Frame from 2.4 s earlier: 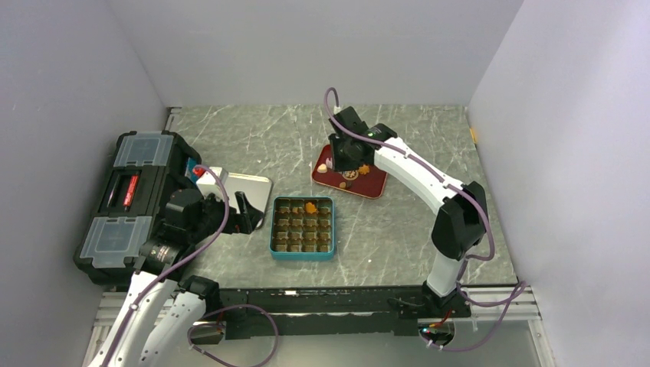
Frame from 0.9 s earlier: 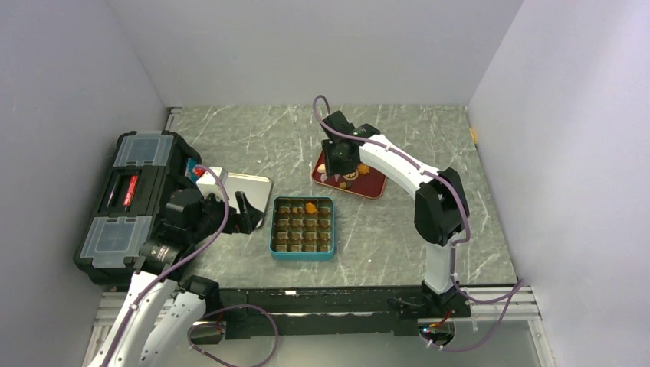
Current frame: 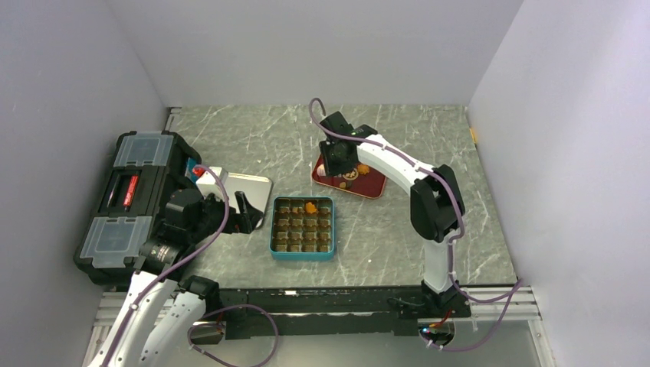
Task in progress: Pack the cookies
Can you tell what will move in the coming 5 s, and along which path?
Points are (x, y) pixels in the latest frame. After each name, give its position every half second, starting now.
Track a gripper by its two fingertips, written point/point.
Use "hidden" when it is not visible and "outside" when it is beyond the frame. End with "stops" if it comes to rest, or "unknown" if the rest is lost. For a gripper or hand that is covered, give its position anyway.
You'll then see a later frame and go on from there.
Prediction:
pale round cookie: (322, 168) (324, 166) (324, 166) (324, 165) (325, 165) (328, 161) (332, 162) (330, 176) (326, 192) (326, 199) (327, 203)
pink-tipped tongs: (335, 171) (336, 175) (336, 176) (336, 176) (336, 176) (338, 173) (342, 175) (343, 190) (340, 207) (340, 212) (340, 216)
robot's right gripper: (329, 176)/(338, 174) (331, 177)/(340, 175) (331, 178)/(339, 176) (332, 179)/(338, 177) (332, 177)/(339, 175) (334, 173)/(341, 171) (342, 180)/(349, 179) (342, 196)/(349, 194) (339, 214)/(346, 211) (340, 220)/(347, 217) (340, 222)/(347, 219)

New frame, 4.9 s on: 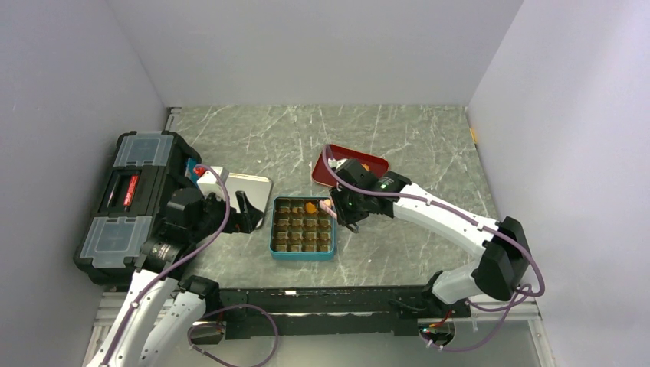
pink-tipped tongs: (340, 216) (339, 215) (338, 214) (338, 214) (337, 213) (339, 203) (342, 196) (348, 192) (348, 189) (346, 188) (343, 187)
robot's right gripper: (340, 221)/(347, 218) (339, 222)/(346, 219) (338, 219)/(345, 216) (337, 219)/(345, 216) (337, 218)/(345, 215) (337, 208)/(346, 205) (346, 196)/(355, 193) (351, 194)/(361, 192) (348, 197)/(357, 196) (345, 195)/(354, 195) (341, 194)/(350, 194)

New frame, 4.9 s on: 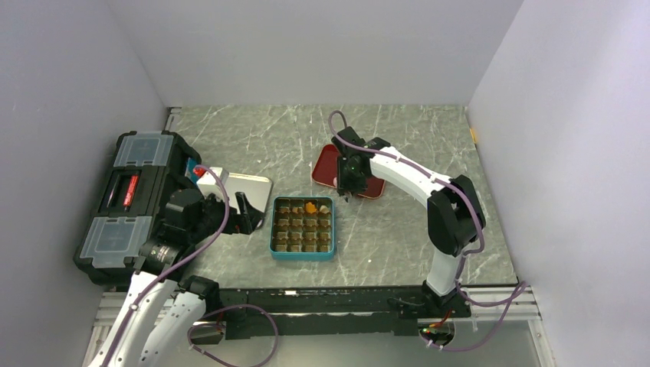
small brown cookie: hidden hidden hidden hidden (335, 172) (316, 181) (293, 198) (283, 216) stops
pink-tipped tongs: (343, 187) (343, 187) (343, 183) (342, 179) (344, 185) (330, 197) (311, 212) (301, 229) stops
robot's right gripper: (341, 194)/(350, 194) (342, 195)/(349, 195) (342, 191)/(349, 191) (342, 187)/(348, 187) (344, 189)/(351, 188) (329, 202)/(336, 200) (312, 219)/(318, 217) (302, 236)/(308, 233) (298, 233)/(304, 230) stops

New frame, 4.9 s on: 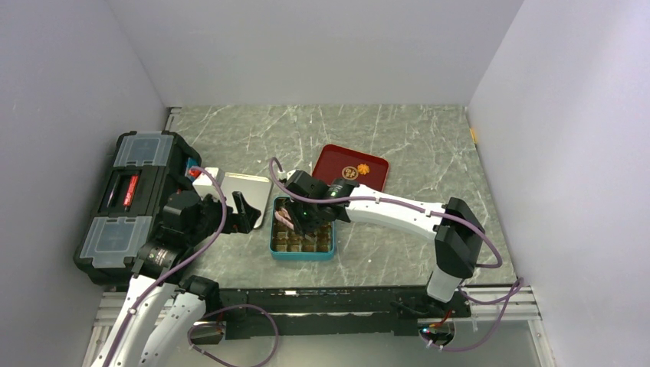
pink-tipped tongs: (298, 226) (298, 226) (297, 225) (297, 223) (305, 213) (344, 194) (374, 187) (394, 187) (400, 190) stops
robot's right gripper: (297, 232)/(303, 228) (297, 232)/(303, 228) (297, 231)/(303, 228) (295, 228)/(303, 224) (303, 220)/(311, 216) (342, 196)/(350, 195) (379, 194)/(387, 194) (395, 195)/(402, 196) (397, 198)/(404, 200) (395, 197)/(406, 200) (393, 194)/(408, 199)

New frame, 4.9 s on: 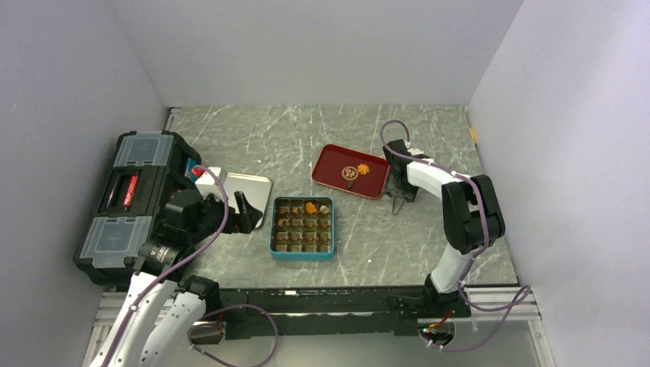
square metal tin lid: (242, 200) (242, 200) (242, 200) (241, 200) (240, 201) (239, 201) (238, 201) (238, 200) (240, 177) (268, 164) (286, 175)
robot's left gripper: (235, 209)/(261, 212) (231, 208)/(259, 208) (238, 212)/(263, 210) (244, 209)/(265, 207) (249, 211)/(266, 210) (258, 210)/(269, 210) (263, 212)/(265, 212) (263, 209)/(263, 209) (262, 178)/(262, 178) (276, 171)/(276, 171) (285, 200)/(285, 200)
robot's right gripper: (393, 195)/(407, 199) (396, 178)/(413, 183) (392, 171)/(409, 175) (394, 181)/(411, 185) (392, 187)/(409, 191) (392, 188)/(410, 192) (392, 188)/(410, 192) (391, 189)/(408, 192) (386, 191)/(403, 194) (369, 193)/(384, 195) (359, 192)/(369, 189)

